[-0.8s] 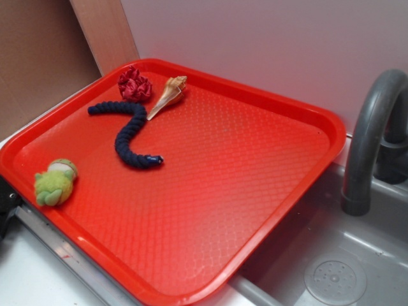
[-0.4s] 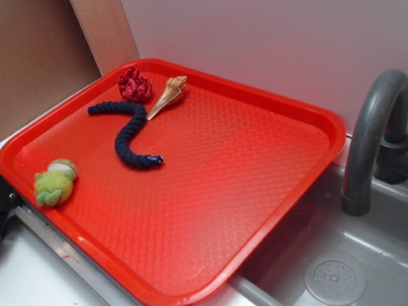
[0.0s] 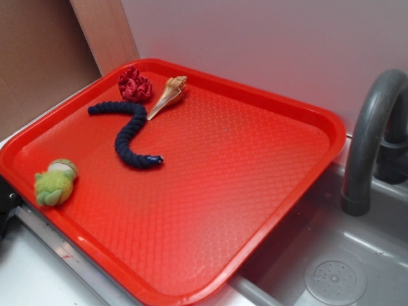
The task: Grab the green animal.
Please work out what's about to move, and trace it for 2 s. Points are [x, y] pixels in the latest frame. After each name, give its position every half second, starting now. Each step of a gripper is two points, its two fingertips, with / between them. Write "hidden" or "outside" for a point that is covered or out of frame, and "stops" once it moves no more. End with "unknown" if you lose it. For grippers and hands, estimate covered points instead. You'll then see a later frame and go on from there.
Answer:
green plush animal: [55, 183] [55, 183] [55, 183] [54, 189] [31, 159]
robot's right gripper: outside outside/[12, 91] [48, 162]/[67, 176] [67, 199]/[85, 214] [50, 192]/[64, 205]

